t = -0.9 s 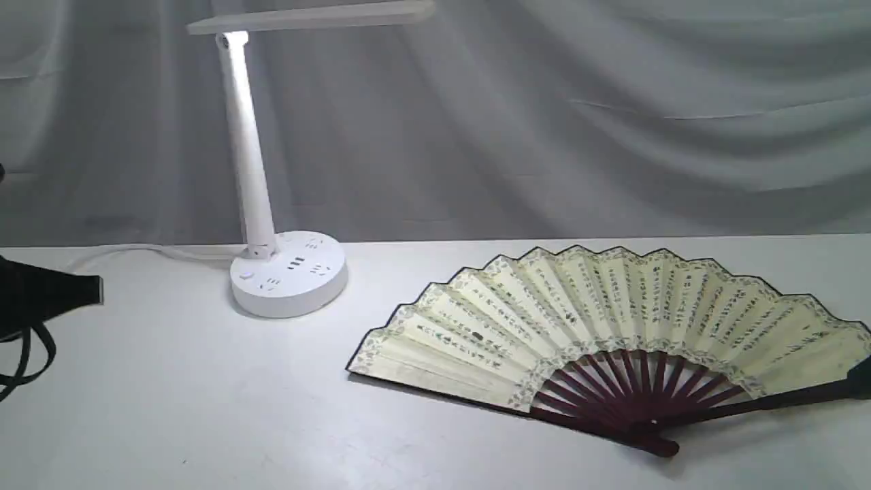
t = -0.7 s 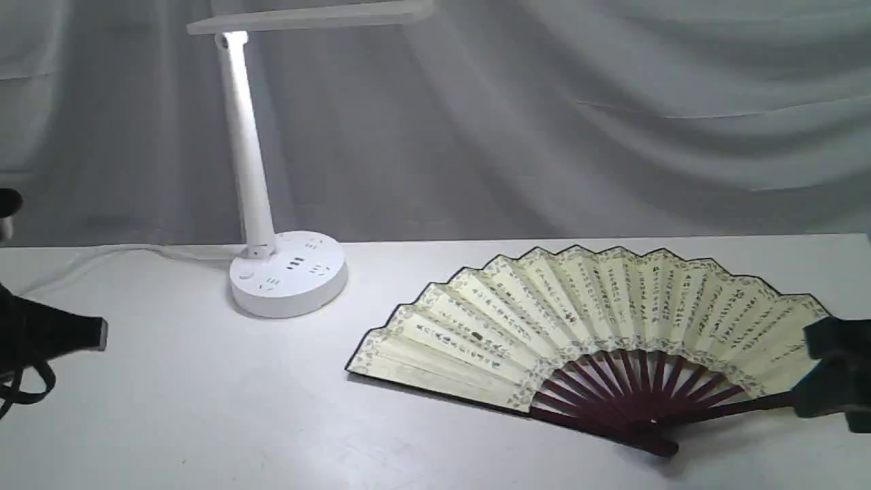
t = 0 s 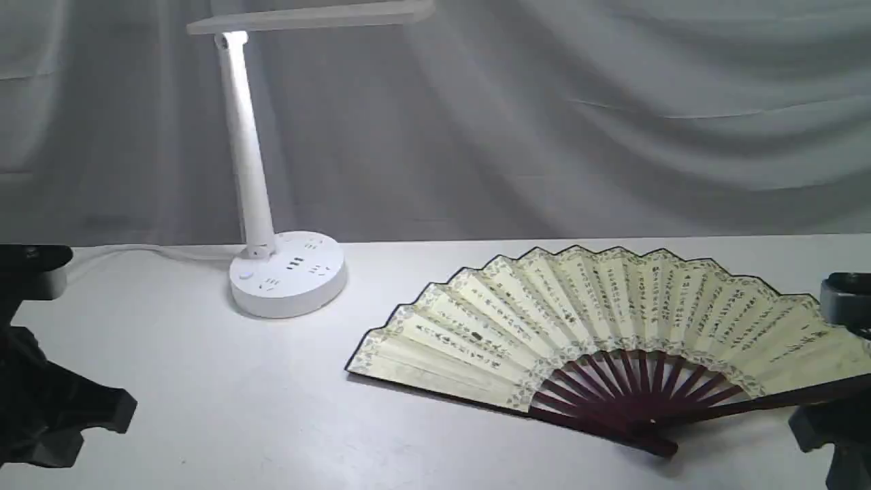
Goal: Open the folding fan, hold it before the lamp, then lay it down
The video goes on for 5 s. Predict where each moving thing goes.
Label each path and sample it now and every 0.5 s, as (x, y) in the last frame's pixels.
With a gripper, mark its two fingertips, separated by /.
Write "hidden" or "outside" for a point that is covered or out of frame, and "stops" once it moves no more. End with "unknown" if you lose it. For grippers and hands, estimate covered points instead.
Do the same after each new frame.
robot's left gripper: (65, 454)/(65, 454) (62, 449)/(62, 449) (39, 417)/(39, 417) outside outside outside outside outside outside outside outside

